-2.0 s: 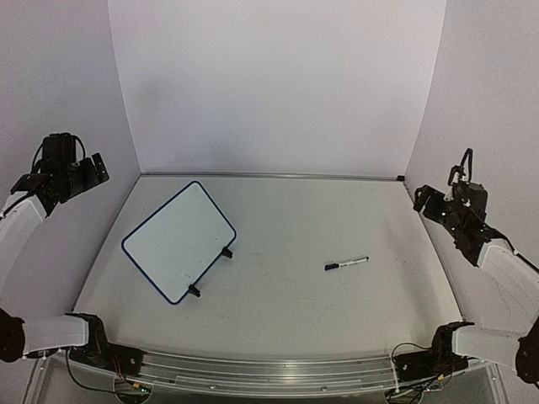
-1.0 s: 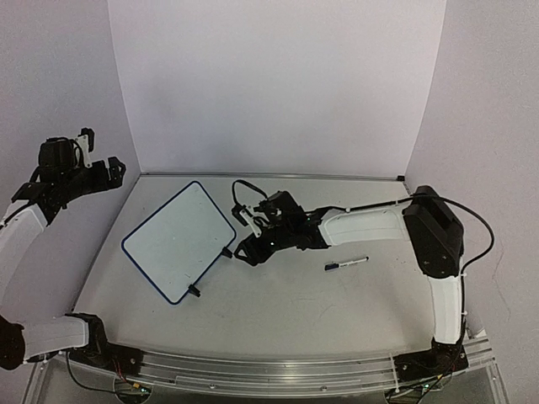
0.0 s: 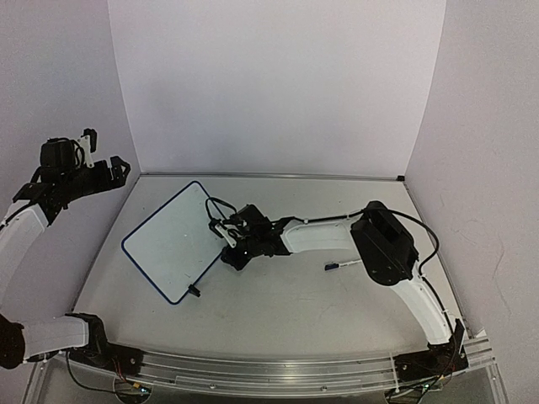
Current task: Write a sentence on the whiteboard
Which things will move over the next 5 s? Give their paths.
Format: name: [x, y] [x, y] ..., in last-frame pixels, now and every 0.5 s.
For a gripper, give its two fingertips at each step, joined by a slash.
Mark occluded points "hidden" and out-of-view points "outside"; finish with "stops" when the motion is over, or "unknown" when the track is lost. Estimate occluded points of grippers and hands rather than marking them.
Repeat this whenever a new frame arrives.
blue-framed whiteboard: [179, 242] [205, 231] [249, 219] [267, 215] stops
white marker pen: [349, 263] [349, 263] [349, 263] [349, 263] [349, 263] [349, 263] [349, 263] [347, 258] [350, 260] [345, 224] [322, 211]
dark blue marker cap: [332, 267] [332, 267] [332, 267] [332, 267] [332, 267] [332, 267] [332, 267] [332, 266] [344, 273] [341, 239] [317, 228]
left gripper: [130, 168]/[126, 165] [130, 169]/[127, 166] [131, 169]/[127, 166] [132, 169]/[128, 166] [133, 170]/[130, 167] [134, 170]/[131, 167] [134, 170]/[131, 167] [136, 172]/[133, 168] [158, 182]/[155, 178] [220, 200]/[218, 195] [275, 214]/[273, 209]
right gripper: [222, 257]/[227, 252] [241, 257]/[246, 254] [279, 256]/[285, 254] [301, 253]/[308, 251] [337, 247]/[344, 243] [353, 255]/[358, 250] [350, 261]/[355, 257] [348, 255]/[352, 252] [349, 252]/[354, 252] [346, 210]/[351, 208] [324, 196]/[328, 193]

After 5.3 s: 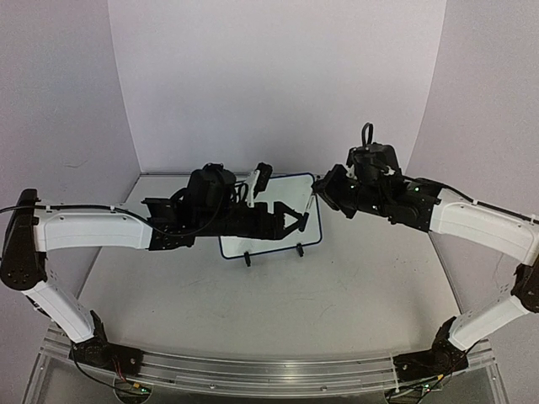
white marker pen: [309, 205] [307, 205] [306, 205] [307, 210] [298, 221] [288, 238] [287, 255] [284, 261] [286, 259] [287, 261] [286, 264]
dark blue marker cap: [304, 222] [302, 223] [301, 223] [298, 229] [282, 241] [263, 258] [258, 271] stops
left gripper: [304, 222]/[302, 216] [305, 225]/[302, 220] [305, 227]/[302, 224] [302, 234]/[298, 230] [282, 248]/[279, 244] [259, 267]/[259, 262] [252, 280]/[254, 276] stops
right gripper: [312, 189]/[316, 185] [310, 190]/[313, 187] [308, 191]/[312, 188] [314, 196]/[309, 186] [313, 207]/[308, 197] [311, 225]/[305, 219] [309, 230]/[298, 221] [300, 233]/[292, 224] [292, 254]/[285, 247] [284, 265]/[278, 258] [277, 271]/[273, 265]

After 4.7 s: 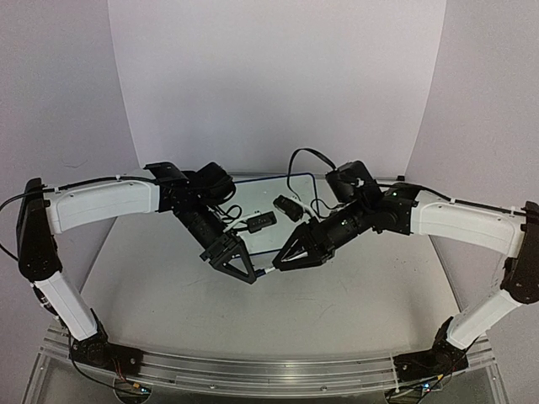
white marker pen: [287, 263] [285, 264] [284, 263] [290, 259] [322, 235] [338, 233] [344, 234] [344, 234] [330, 225] [303, 226] [297, 216]
dark blue marker cap: [258, 274] [257, 275] [256, 276] [258, 274] [237, 285] [205, 273] [197, 280] [197, 285] stops
left gripper: [252, 283]/[253, 278] [250, 284]/[252, 279] [250, 285]/[252, 280] [252, 283]/[253, 278] [232, 294]/[233, 289] [206, 279]/[204, 277] [198, 285]/[195, 283] [207, 283]/[195, 281] [210, 223]/[211, 218] [217, 207]/[217, 202] [221, 208]/[221, 203]
right gripper: [280, 269]/[274, 263] [275, 272]/[273, 267] [275, 270]/[272, 266] [286, 263]/[284, 259] [322, 238]/[320, 233] [332, 236]/[331, 231] [336, 237]/[335, 232] [336, 237]/[335, 232] [321, 228]/[321, 223] [295, 228]/[295, 224] [288, 218]/[288, 213]

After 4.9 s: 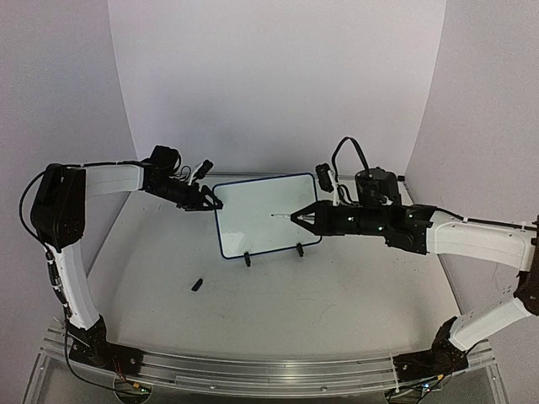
white marker pen: [299, 217] [282, 207] [264, 199] [251, 197] [243, 197] [240, 194] [238, 195] [238, 212] [240, 200] stops
right gripper: [291, 219]/[291, 215] [274, 209]/[274, 205] [256, 201]/[257, 198] [243, 199]/[244, 195] [235, 199]/[236, 195] [232, 195]/[233, 192] [231, 196]/[232, 193] [231, 213]/[232, 210] [233, 201]/[233, 198] stops

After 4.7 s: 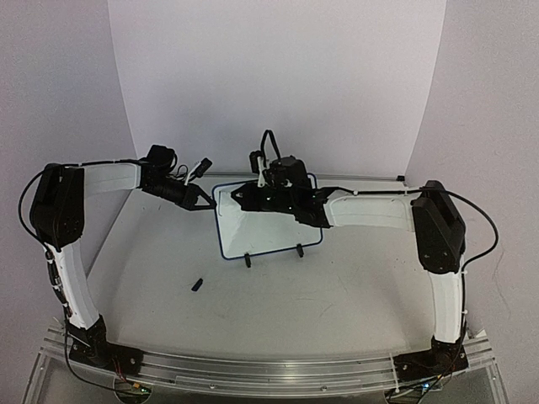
white marker pen: [238, 195] [240, 198] [241, 201] [242, 204] [241, 206] [242, 207] [245, 204] [248, 201] [248, 205] [247, 209] [248, 213]
right gripper: [231, 196]/[232, 193] [232, 199]/[233, 196] [234, 202]/[234, 199] [235, 205]/[235, 202] [234, 207]/[234, 204] [235, 207]/[235, 204] [238, 204]/[238, 201] [241, 202]/[241, 198] [241, 205]/[241, 202] [240, 210]/[240, 207] [240, 214]/[241, 210]

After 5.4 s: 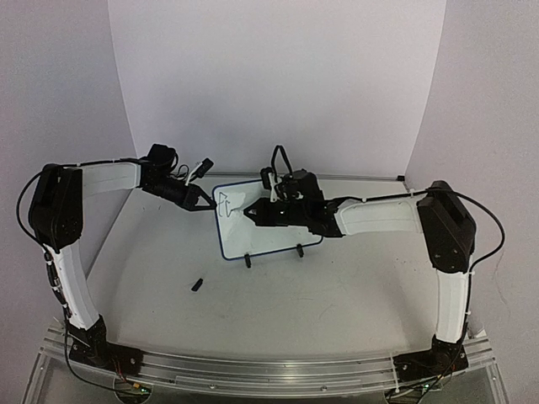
white marker pen: [250, 212] [248, 199] [253, 204] [260, 199] [257, 198] [256, 200] [255, 202] [259, 205] [265, 210] [257, 215] [259, 213]
right gripper: [243, 213]/[243, 210] [242, 200]/[243, 197] [246, 205]/[246, 201] [253, 200]/[254, 197] [250, 199]/[250, 196] [250, 200]/[250, 197] [249, 203]/[249, 200] [252, 207]/[252, 203] [258, 210]/[258, 207] [250, 217]/[250, 214] [252, 214]/[252, 210]

